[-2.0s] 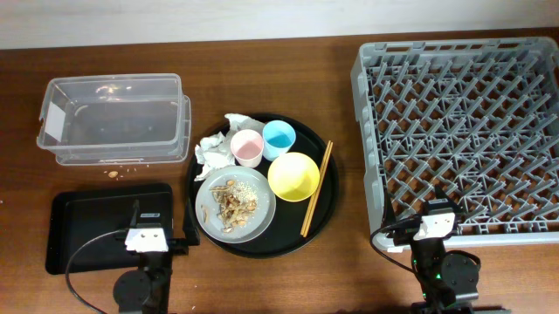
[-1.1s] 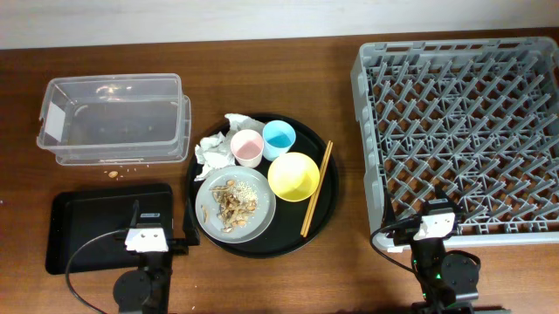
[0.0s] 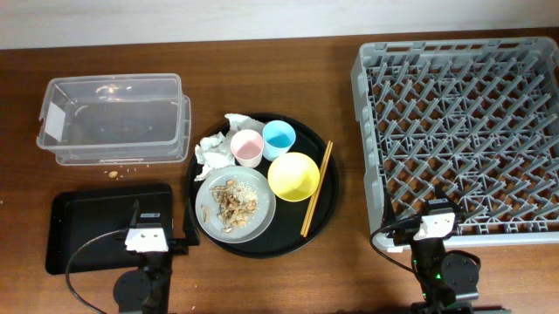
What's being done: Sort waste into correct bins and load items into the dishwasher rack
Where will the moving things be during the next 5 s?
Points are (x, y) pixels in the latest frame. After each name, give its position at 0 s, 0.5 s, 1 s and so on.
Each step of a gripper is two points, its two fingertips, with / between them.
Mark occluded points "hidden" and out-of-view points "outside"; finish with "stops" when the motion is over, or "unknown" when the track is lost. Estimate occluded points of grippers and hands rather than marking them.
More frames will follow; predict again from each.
robot's left gripper: (139, 202)/(187, 200) (139, 202)/(187, 200) (180, 190)/(223, 215) (173, 161)/(219, 185) (154, 130)/(203, 122) (187, 135)/(220, 119) (187, 149)/(213, 130) (199, 157)/(224, 140) (199, 165)/(219, 149) (204, 160)/(214, 153) (196, 150)/(212, 138)

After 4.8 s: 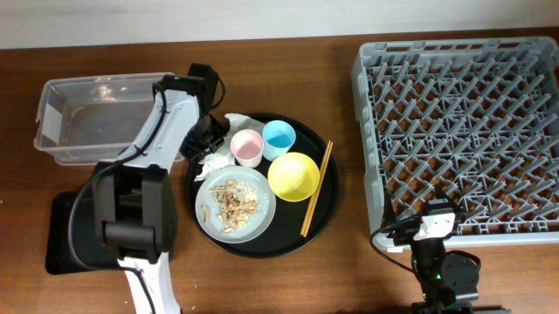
robot's left gripper: (203, 160)/(213, 152) (187, 139)/(211, 124) (203, 128)/(222, 120) (151, 130)/(185, 108) (98, 149)/(134, 115) (92, 150)/(130, 117) stops
robot's right gripper: (388, 192)/(434, 186) (388, 192)/(434, 186) (388, 192)/(434, 186) (388, 192)/(434, 186) (349, 219)/(384, 189) (348, 266)/(369, 212) (363, 160)/(397, 128) (234, 158)/(267, 128) (232, 152)/(265, 127) (272, 105)/(301, 106) (258, 119)/(283, 125)

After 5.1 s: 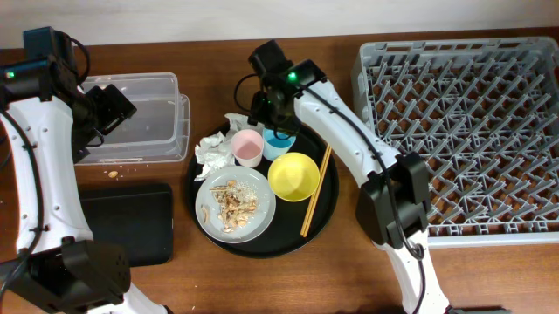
blue cup: (278, 140) (280, 140) (286, 138) (343, 91) (463, 90) (480, 121) (445, 100) (450, 112) (458, 114) (448, 104) hidden
robot's right gripper: (256, 121)/(280, 128) (264, 127)/(275, 130) (271, 128)/(271, 128) (313, 64)/(313, 64) (498, 83)/(498, 83) (486, 107)/(486, 107) (452, 101)/(452, 101) (467, 110)/(466, 111) (478, 111)/(478, 120) (493, 102)/(495, 116) (411, 94)/(429, 102)

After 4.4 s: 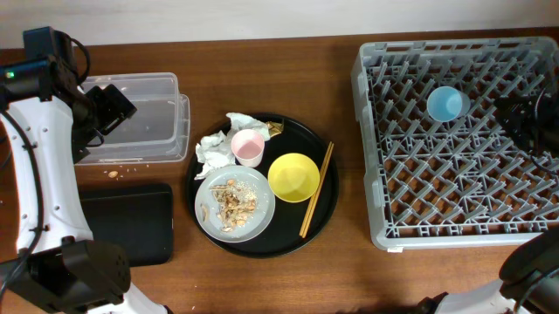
blue cup: (448, 104) hidden hidden hidden hidden (466, 102) (464, 115) (462, 127) (460, 118) (460, 118) (465, 140)
robot's right gripper: (495, 102)/(497, 115) (425, 97)/(440, 106) (418, 97)/(438, 107) (434, 92)/(442, 96) (444, 86)/(445, 86) (463, 100)/(463, 100) (465, 117)/(465, 117) (473, 123)/(470, 132) (499, 109)/(509, 134) (448, 110)/(451, 113) (463, 129)/(466, 132)

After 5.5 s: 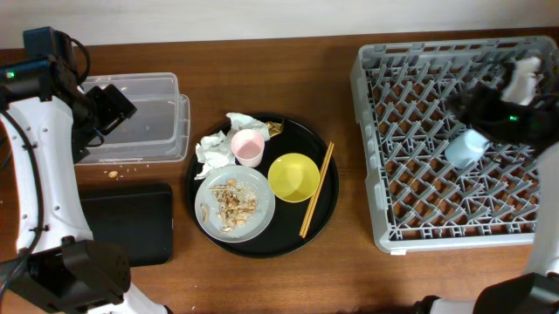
pink cup: (247, 148) (247, 148) (247, 148) hidden hidden hidden hidden (416, 67) (405, 104) (411, 131) (405, 136)
robot's right gripper: (436, 100)/(453, 111) (296, 127)/(324, 121) (237, 127)/(276, 113) (220, 140)/(246, 133) (231, 147)/(248, 142) (235, 152)/(239, 151) (244, 123)/(244, 123) (402, 46)/(402, 46) (412, 95)/(412, 95) (429, 126)/(429, 126) (415, 125)/(414, 125)

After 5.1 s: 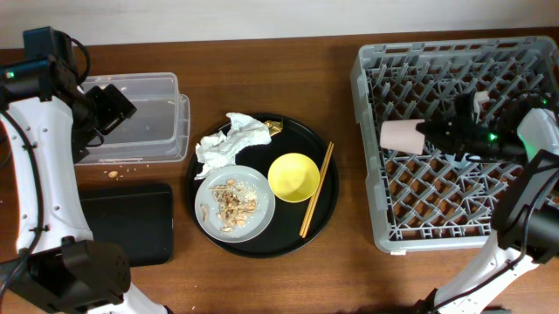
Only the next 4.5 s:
pink cup: (403, 136) (405, 142) (405, 148) (402, 149) (401, 149) (402, 151) (402, 151) (402, 151) (405, 155) (440, 143)
grey dishwasher rack: (465, 142) (465, 142) (465, 142) (465, 142) (465, 142) (465, 142) (466, 142) (466, 142) (467, 142) (477, 140)
robot's right gripper: (418, 127)/(417, 127) (418, 126)/(418, 126) (445, 138)/(443, 147) (454, 120)/(471, 134) (408, 131)/(423, 134) (416, 132)/(421, 133) (455, 135)/(455, 135) (400, 137)/(424, 139) (405, 141)/(412, 141) (432, 120)/(432, 120)

